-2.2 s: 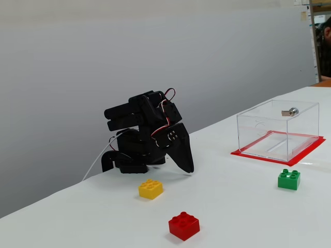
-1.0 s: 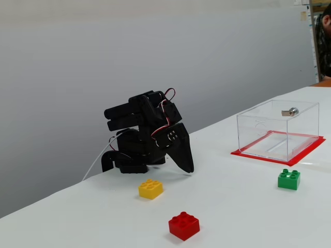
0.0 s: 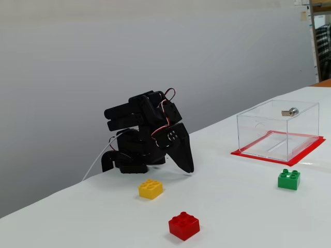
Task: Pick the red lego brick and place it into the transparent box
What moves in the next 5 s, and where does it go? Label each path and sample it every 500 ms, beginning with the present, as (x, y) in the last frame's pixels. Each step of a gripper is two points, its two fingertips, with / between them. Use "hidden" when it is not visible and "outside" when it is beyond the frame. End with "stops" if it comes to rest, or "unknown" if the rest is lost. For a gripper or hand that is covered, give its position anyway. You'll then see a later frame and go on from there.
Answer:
gripper: (191, 171)/(191, 171) (197, 144)/(197, 144) (197, 135)/(197, 135) (201, 136)/(201, 136) (193, 149)/(193, 149) (187, 166)/(187, 166) (179, 189)/(179, 189) (181, 201)/(173, 204) (191, 202)/(171, 213) (190, 211)/(171, 223) (187, 221)/(167, 233)

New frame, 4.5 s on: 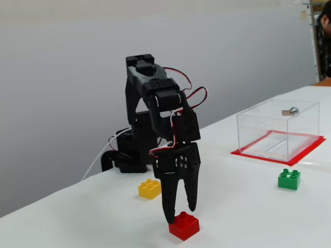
red lego brick: (184, 226) (184, 226) (184, 226) (185, 225) (186, 220) (185, 208) (204, 166) (224, 124) (242, 90) (256, 84) (270, 79)
gripper: (190, 211)/(171, 223) (187, 221)/(167, 233) (190, 223)/(170, 236) (194, 224)/(175, 236) (192, 225)/(181, 232) (193, 214)/(182, 220) (199, 162)/(186, 165) (219, 130)/(206, 134) (256, 96)/(250, 99) (267, 80)/(267, 82) (267, 87)/(271, 88)

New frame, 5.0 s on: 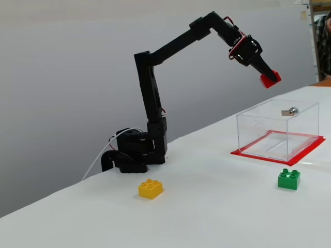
red lego brick: (270, 79) (277, 88) (281, 98) (287, 117) (296, 136) (298, 138) stops
gripper: (267, 87)/(271, 88) (270, 92)/(276, 93) (271, 105)/(277, 106) (268, 107)/(275, 109) (272, 101)/(282, 103) (274, 90)/(274, 90) (277, 55)/(277, 55) (251, 36)/(251, 36) (216, 63)/(216, 63) (209, 98)/(209, 98) (211, 131)/(210, 131)

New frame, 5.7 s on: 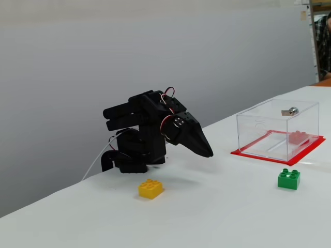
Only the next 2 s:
gripper: (210, 165)/(210, 165) (194, 169)/(194, 169) stops

